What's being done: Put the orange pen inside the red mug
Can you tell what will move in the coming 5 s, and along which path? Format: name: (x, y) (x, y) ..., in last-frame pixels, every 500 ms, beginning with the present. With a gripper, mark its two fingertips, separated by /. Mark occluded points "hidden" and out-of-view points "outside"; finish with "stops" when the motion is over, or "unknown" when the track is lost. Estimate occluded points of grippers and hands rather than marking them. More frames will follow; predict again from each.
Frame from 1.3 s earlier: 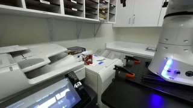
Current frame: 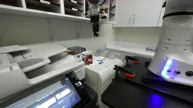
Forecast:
orange pen: (82, 56) (82, 56) (82, 56) (82, 56) (82, 56) (82, 56) (82, 54) (83, 48) (85, 44) (85, 47) (85, 54)
gripper: (95, 36)/(97, 37) (94, 39)/(96, 40) (87, 44)/(88, 46) (82, 50)/(83, 52) (80, 54)/(82, 55) (81, 56)/(82, 57) (80, 56)/(81, 56) (81, 49)/(82, 49) (83, 43)/(84, 42) (82, 47)/(84, 46) (81, 49)/(84, 48)

